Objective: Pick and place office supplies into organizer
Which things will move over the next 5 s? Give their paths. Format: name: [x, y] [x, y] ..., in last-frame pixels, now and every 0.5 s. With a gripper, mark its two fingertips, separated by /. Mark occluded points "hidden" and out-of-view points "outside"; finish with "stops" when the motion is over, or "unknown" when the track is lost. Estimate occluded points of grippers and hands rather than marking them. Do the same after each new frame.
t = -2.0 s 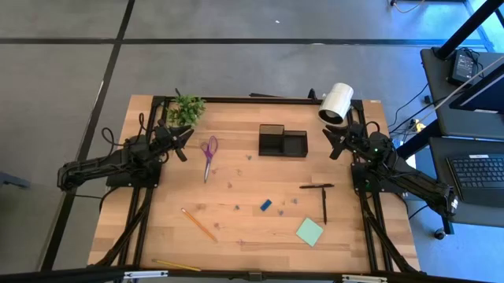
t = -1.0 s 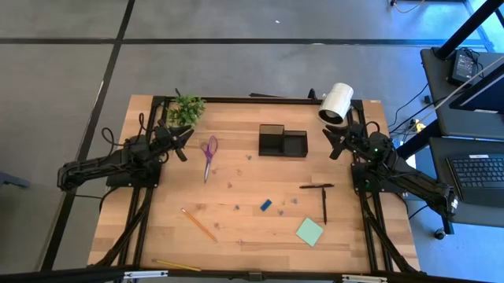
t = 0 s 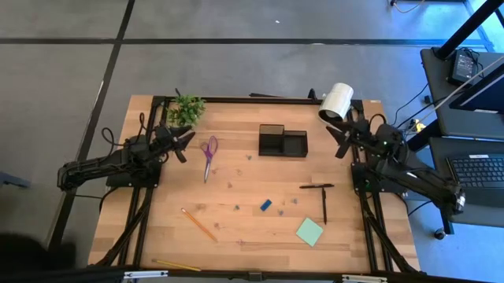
purple-handled scissors: [209, 156] [209, 156] [209, 156] [209, 156] [209, 156] [209, 156] [209, 156] [209, 156] [209, 156] [224, 141] [251, 115]
robot's left gripper: [193, 128]/[196, 133] [195, 128]/[199, 134] [202, 136]/[208, 139] [207, 149]/[213, 150] [208, 145]/[215, 146] [207, 145]/[214, 146] [207, 147]/[213, 148] [206, 150]/[212, 150] [208, 149]/[210, 149] [222, 140]/[224, 140] [258, 97]/[259, 99]

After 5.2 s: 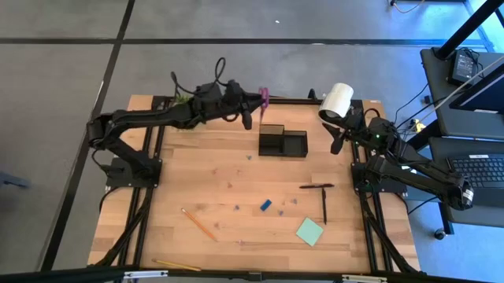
purple-handled scissors: [263, 103] [269, 112] [276, 122] [276, 125] stops
robot's left gripper: [265, 97]/[266, 99] [280, 107]/[281, 109] [281, 116]/[282, 119] [277, 120]/[278, 122] [276, 120]/[278, 124] [276, 120]/[278, 125] [277, 122]/[279, 127] [279, 125]/[281, 132] [282, 142]/[282, 150] [273, 150]/[273, 158] [239, 134]/[240, 143]
robot's right gripper: [322, 123]/[326, 118] [322, 122]/[326, 117] [322, 122]/[326, 117] [322, 122]/[326, 117] [322, 122]/[326, 117] [322, 122]/[326, 117] [322, 122]/[326, 117] [322, 122]/[326, 117] [322, 124]/[325, 119] [314, 142]/[317, 137] [331, 157]/[337, 156]

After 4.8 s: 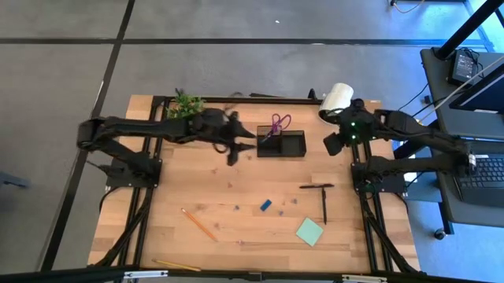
black pen: [324, 206] [324, 206] [324, 206] [324, 206] [327, 208] [325, 208] [309, 181] [294, 156] [282, 138] [274, 124] [269, 131]
robot's left gripper: [254, 138]/[254, 146] [227, 135]/[227, 143] stops
robot's right gripper: [324, 144]/[328, 141] [325, 179]/[331, 179] [325, 192]/[331, 191] [322, 193]/[328, 192] [318, 196]/[324, 195] [322, 196]/[324, 195] [319, 194]/[321, 193] [285, 129]/[287, 128] [271, 108]/[272, 107] [273, 116]/[274, 114] [268, 124]/[269, 122]

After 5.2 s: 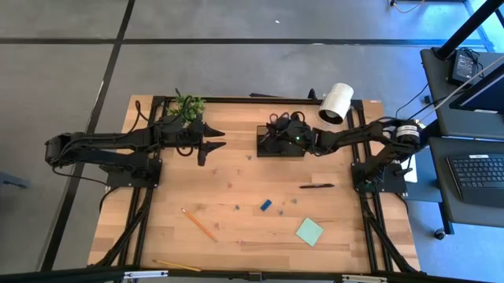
robot's right gripper: [266, 127]/[268, 125] [266, 128]/[268, 126] [259, 127]/[264, 121] [268, 137]/[273, 130] [314, 161]/[318, 155] [323, 186]/[327, 180] [328, 188]/[329, 181] [328, 186]/[328, 179] [333, 188]/[334, 181] [334, 186]/[334, 185] [328, 188]/[328, 186]

